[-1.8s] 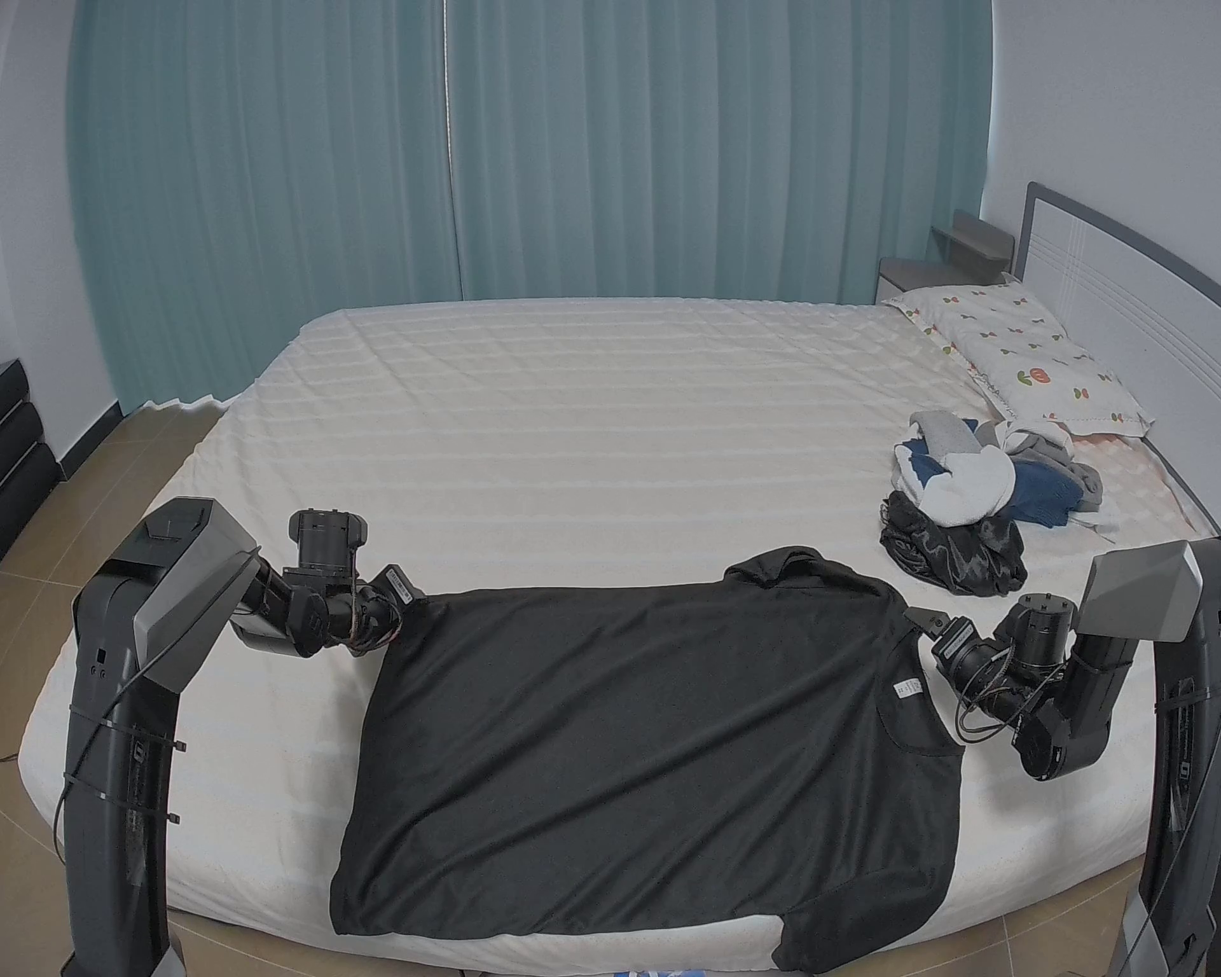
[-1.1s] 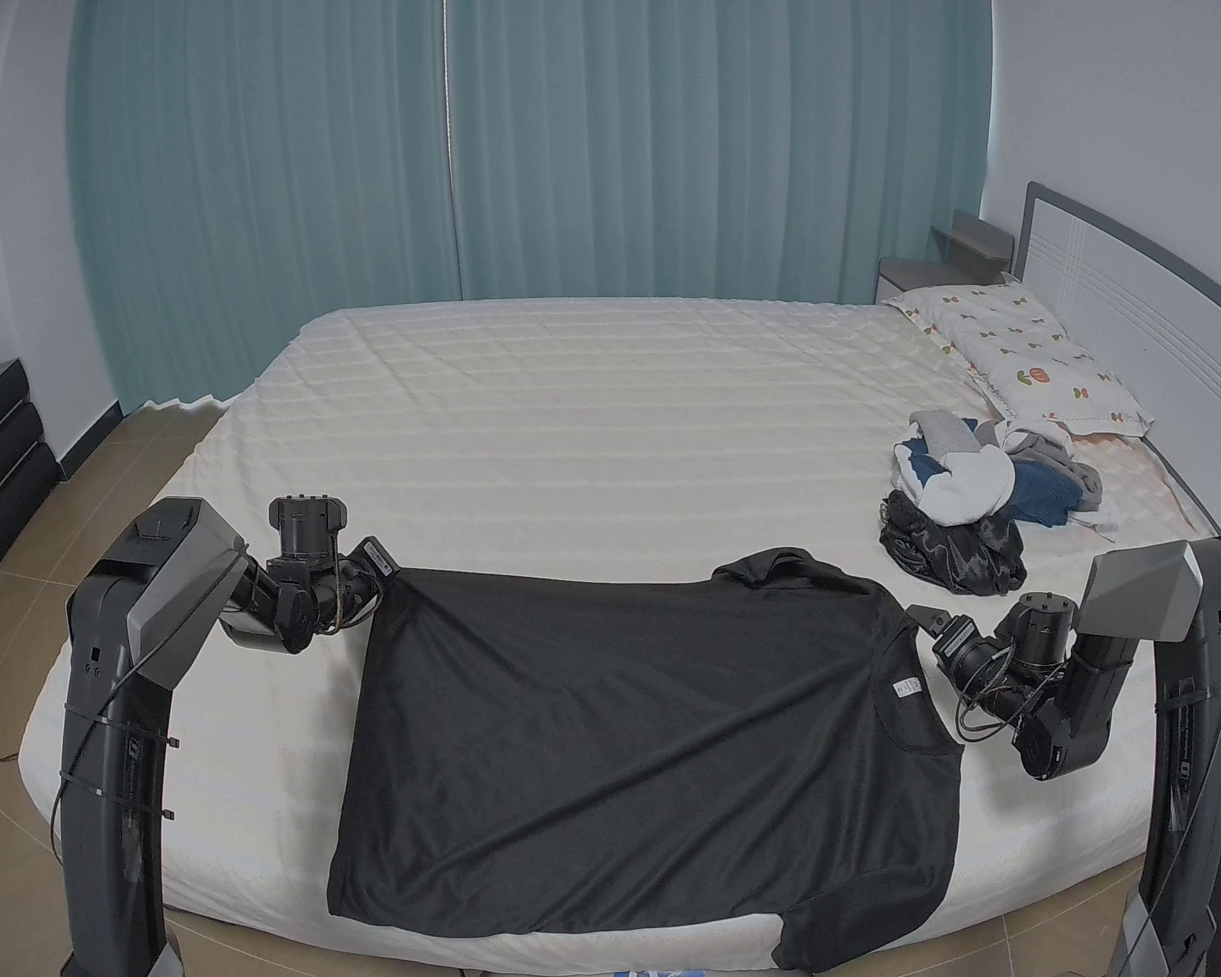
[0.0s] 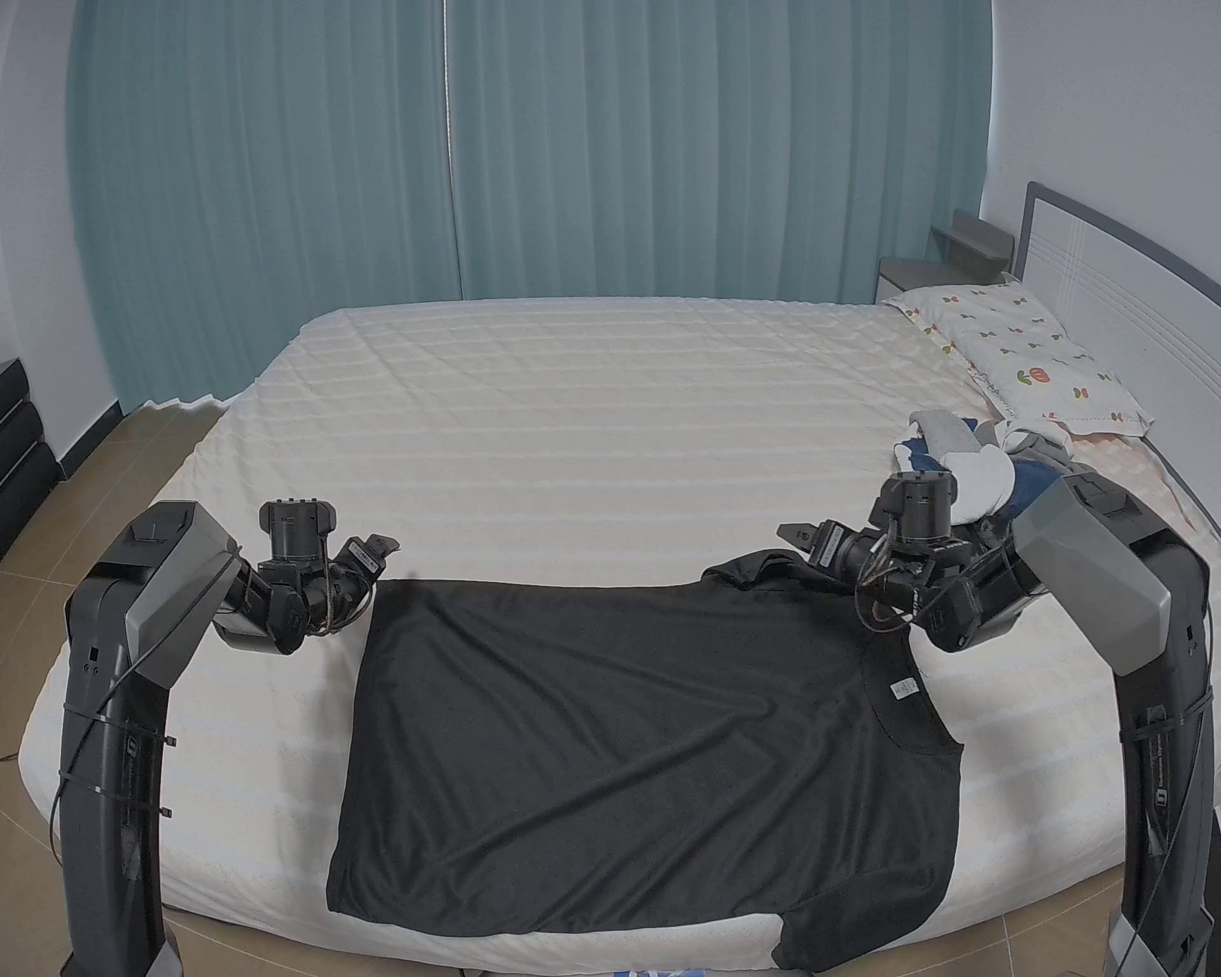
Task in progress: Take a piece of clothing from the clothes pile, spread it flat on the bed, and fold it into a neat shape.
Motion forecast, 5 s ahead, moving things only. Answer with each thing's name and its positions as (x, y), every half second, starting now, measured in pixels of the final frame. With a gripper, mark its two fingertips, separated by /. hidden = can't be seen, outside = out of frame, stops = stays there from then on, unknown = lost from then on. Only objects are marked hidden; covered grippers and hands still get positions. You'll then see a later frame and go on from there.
robot's left gripper: (355, 600)/(395, 546) (353, 607)/(392, 552) (353, 609)/(392, 553) (353, 609)/(392, 553) (353, 609)/(392, 553) (353, 609)/(392, 553) (353, 609)/(392, 553) (357, 607)/(396, 551) (363, 600)/(402, 545) (374, 597)/(416, 545) (390, 592)/(413, 568)
robot's right gripper: (785, 522)/(844, 552) (730, 525)/(788, 562) (764, 552)/(767, 554) (787, 485)/(792, 489) (781, 466)/(830, 502) (810, 521)/(860, 548) (819, 545)/(833, 551) (850, 533)/(853, 534) (864, 525)/(867, 526) (859, 534)/(861, 536) (859, 533)/(862, 535)

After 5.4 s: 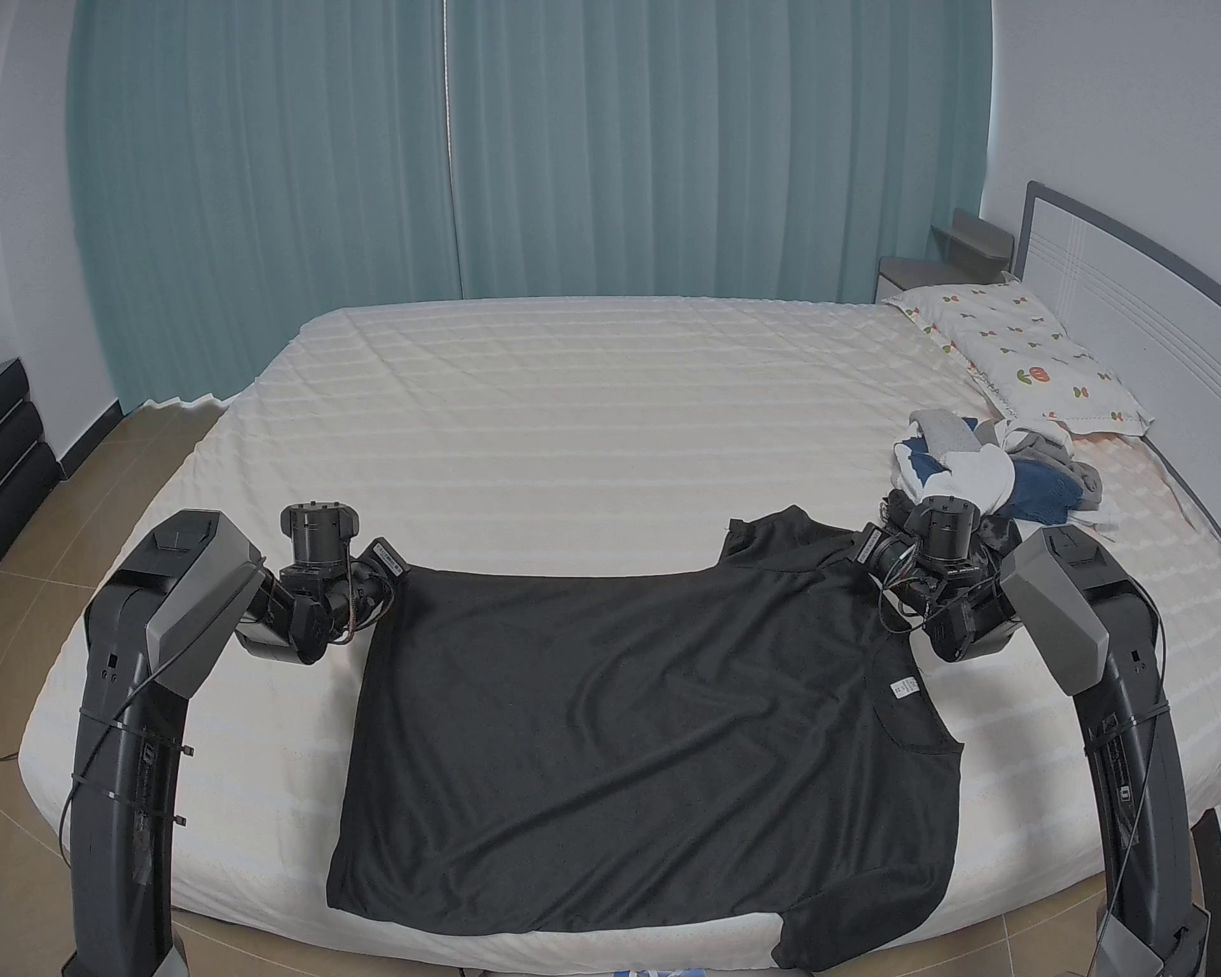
black T-shirt: (651, 742) (649, 733) (649, 729) (647, 735) (647, 739) (647, 737) (647, 724) (648, 685) (636, 676) (609, 674) (609, 670)
robot's left gripper: (395, 570)/(397, 567) (373, 565)/(375, 563) (372, 567)/(375, 564) (375, 567)/(377, 564) (360, 590)/(399, 547) (346, 579)/(386, 525) (344, 600)/(385, 541) (337, 737)/(383, 674) (352, 730)/(389, 659) (343, 724)/(382, 656) (310, 751)/(364, 715)
robot's right gripper: (860, 529)/(862, 531) (865, 516)/(867, 518) (865, 490)/(867, 492) (857, 511)/(860, 512) (836, 501)/(886, 530) (874, 533)/(924, 565) (904, 581)/(953, 617) (924, 653)/(958, 704) (915, 682)/(947, 735) (912, 689)/(946, 741) (908, 697)/(942, 748)

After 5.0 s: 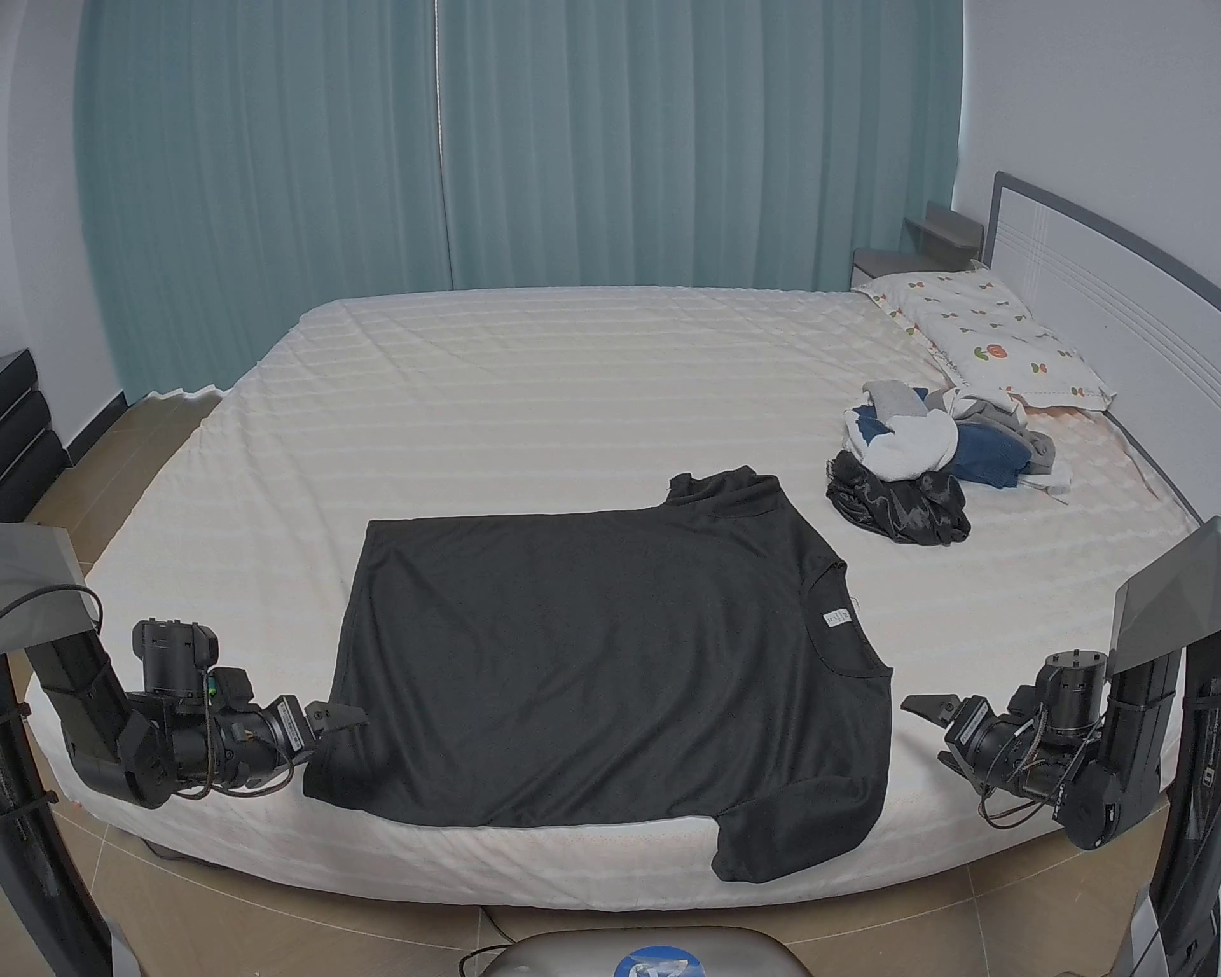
robot's left gripper: (310, 751)/(364, 715) (309, 768)/(366, 739) (309, 772)/(367, 745) (328, 774)/(390, 750) (322, 774)/(375, 753) (339, 766)/(342, 765) (337, 759)/(340, 757) (334, 747)/(337, 744) (324, 719)/(327, 716) stops
robot's right gripper: (908, 697)/(942, 748) (906, 701)/(940, 752) (904, 707)/(939, 757) (900, 712)/(936, 762) (900, 712)/(936, 763) (893, 724)/(935, 766) (873, 696)/(913, 732) (884, 673)/(886, 675) (871, 630)/(874, 633) (867, 650)/(908, 683) (835, 704)/(879, 725)

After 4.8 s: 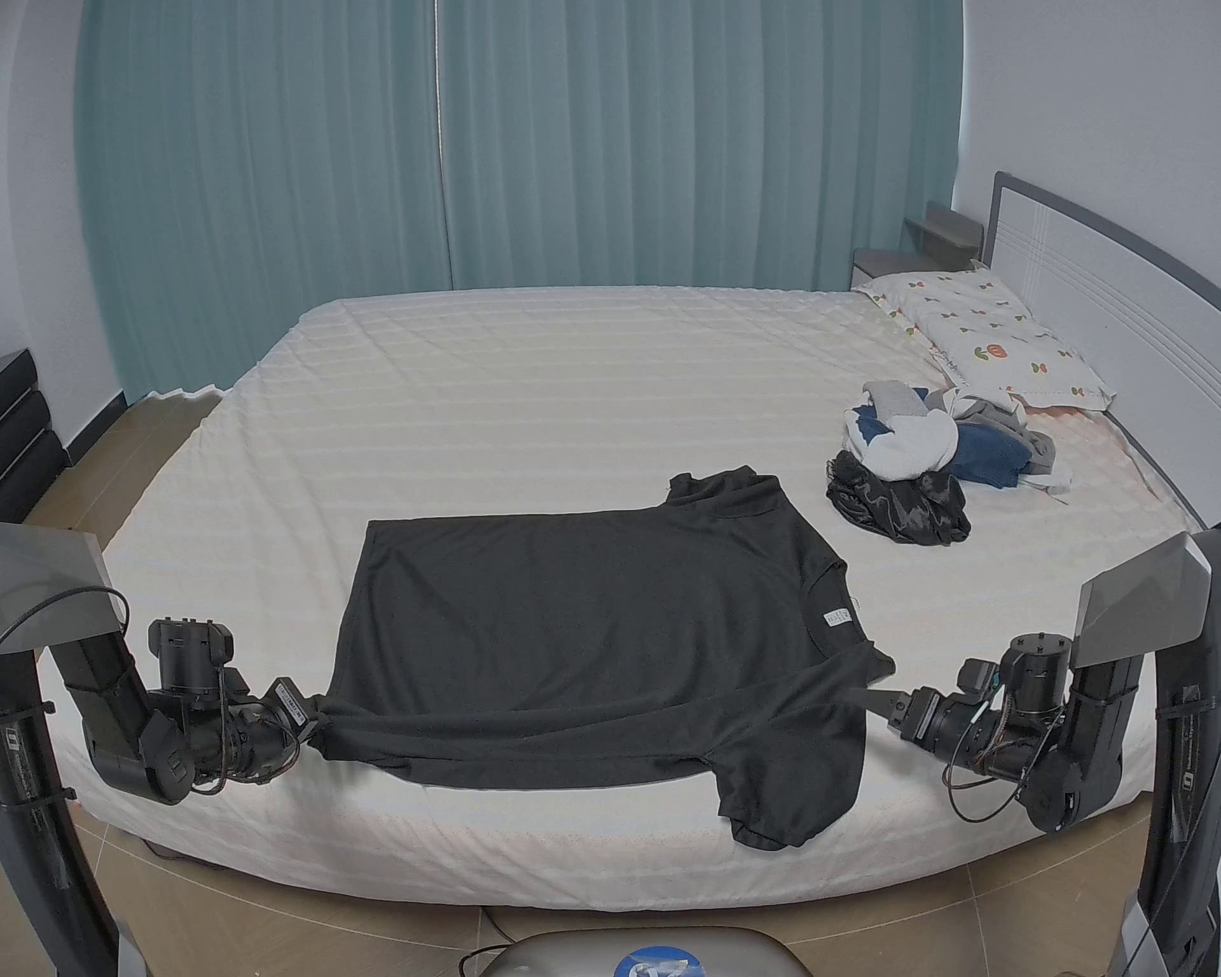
black T-shirt: (609, 651) (609, 651) (609, 651) (615, 655) (622, 660) stops
robot's left gripper: (325, 722)/(328, 719) (325, 723)/(328, 720) (325, 724)/(328, 721) (321, 723)/(324, 720) (309, 749)/(312, 747) (307, 776)/(325, 770) (286, 758)/(344, 724) (316, 806)/(379, 801) (334, 805)/(386, 804) (339, 808)/(343, 808) (321, 798)/(324, 798)
robot's right gripper: (854, 686)/(894, 712) (829, 708)/(874, 726) (859, 718)/(861, 719) (894, 734)/(896, 735) (920, 754)/(922, 755) (924, 768)/(926, 769) stops

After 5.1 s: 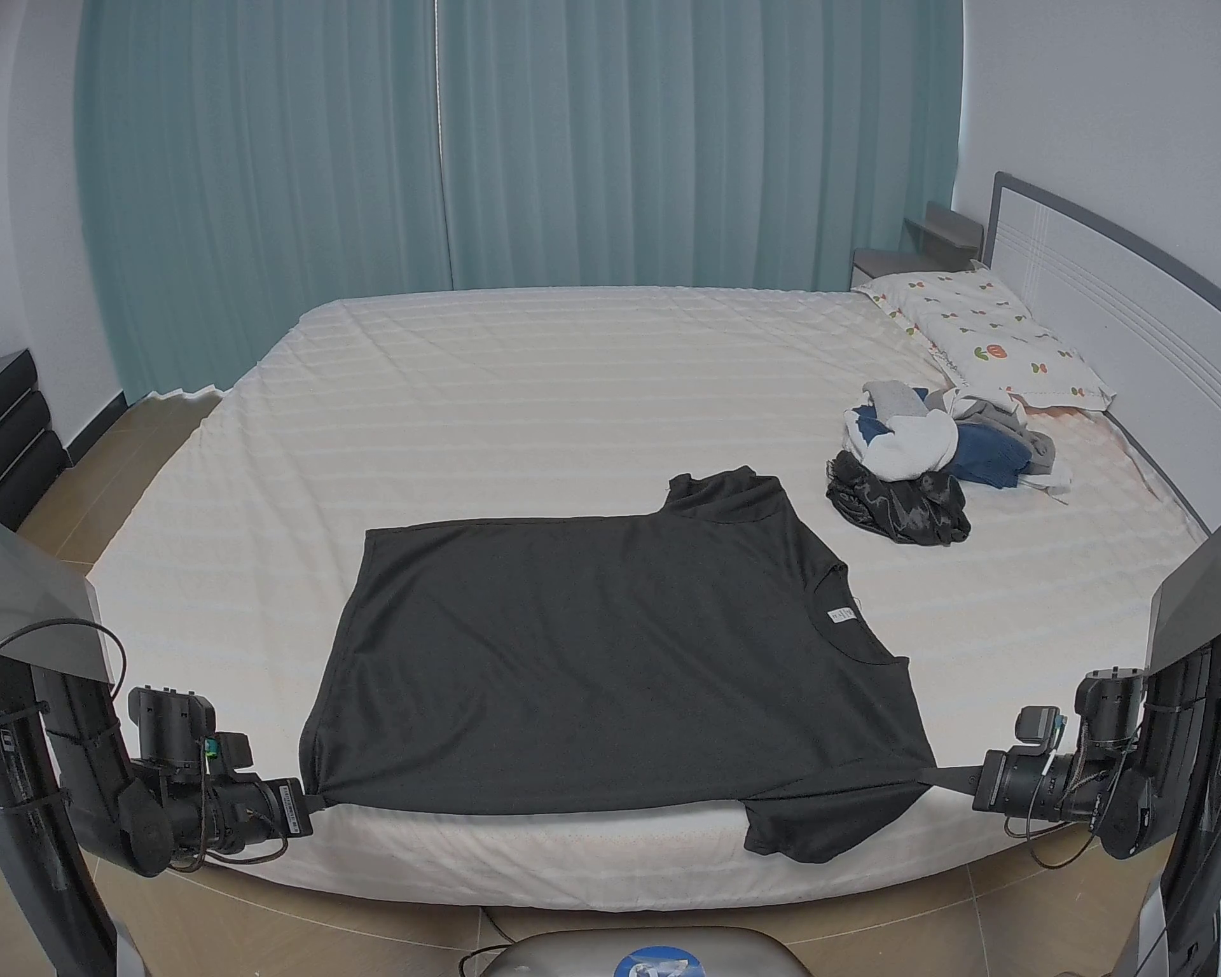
black T-shirt: (622, 670) (620, 676) (619, 690) (618, 695) (614, 668) (610, 662) (610, 662) (611, 660) (612, 657) (612, 656) (612, 666)
robot's left gripper: (319, 800)/(322, 800) (306, 807)/(310, 807) (293, 852)/(298, 852) (286, 820)/(290, 820) (292, 730)/(295, 728) (292, 731)/(295, 729) (295, 722)/(298, 720) (322, 684)/(325, 681) (350, 672)/(353, 669) (330, 692)/(373, 632) (312, 693)/(353, 624)
robot's right gripper: (923, 768)/(925, 768) (923, 788)/(925, 788) (928, 826)/(931, 825) (935, 788)/(937, 787) (917, 705)/(919, 706) (923, 698)/(925, 699) (920, 692)/(921, 693) (895, 655)/(897, 656) (869, 657)/(871, 658) (852, 619)/(885, 646) (894, 577)/(915, 633)

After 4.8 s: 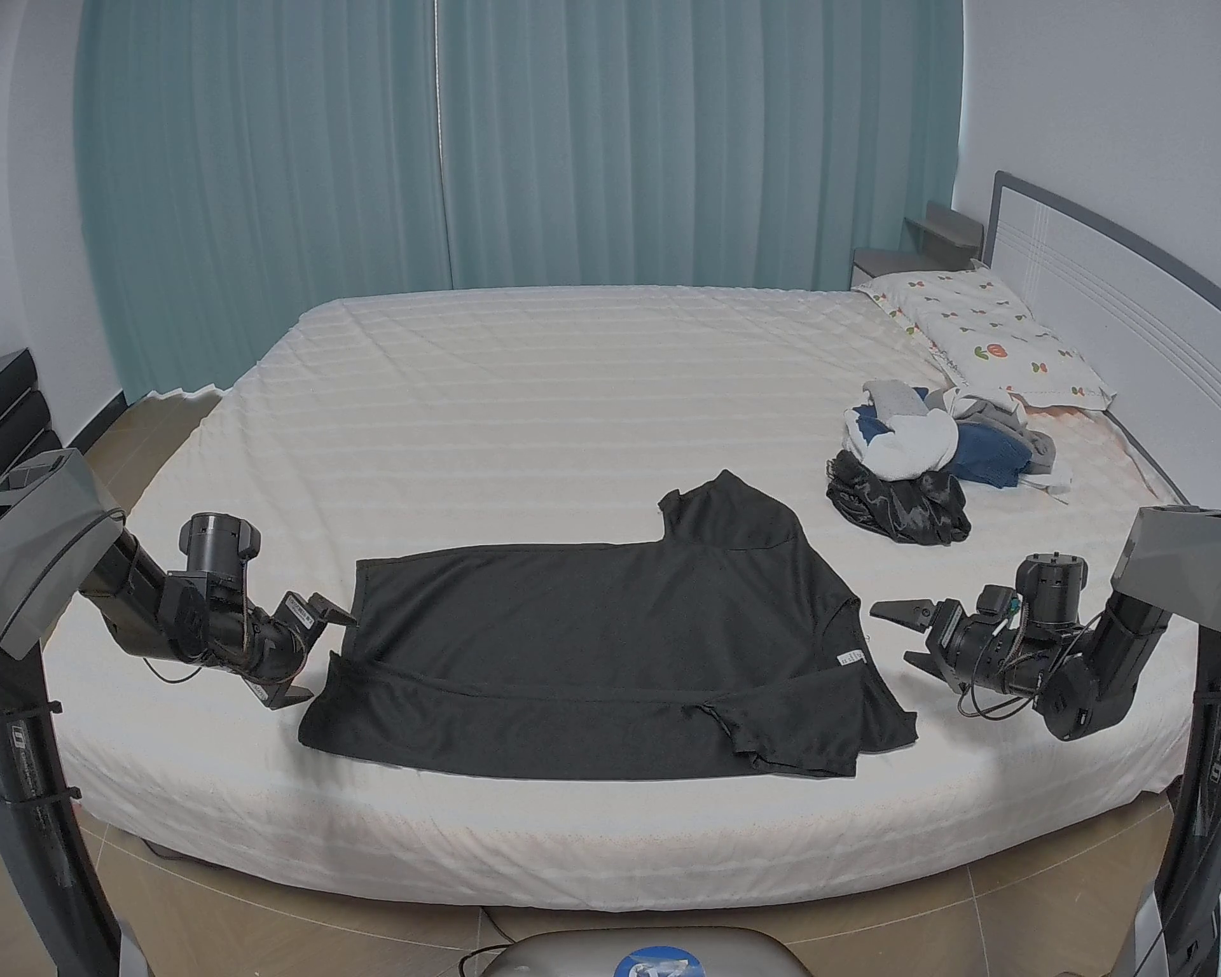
black T-shirt: (612, 656) (612, 681) (612, 708) stops
robot's left gripper: (313, 691)/(355, 623) (314, 696)/(355, 627) (309, 716)/(361, 661) (315, 721)/(371, 678) (323, 710)/(327, 707) (322, 714)/(326, 711) (323, 715)/(326, 712) (323, 716)/(326, 713) (321, 720)/(324, 717) (305, 735)/(341, 702) (291, 734)/(343, 681)
robot's right gripper: (877, 603)/(908, 649) (897, 601)/(914, 660) (882, 646)/(910, 691) (873, 661)/(904, 702) (872, 663)/(905, 698) (852, 675)/(890, 698) (840, 704)/(882, 715) (861, 710)/(864, 711) (866, 689)/(869, 691) (863, 686)/(874, 692) (876, 647)/(905, 684)

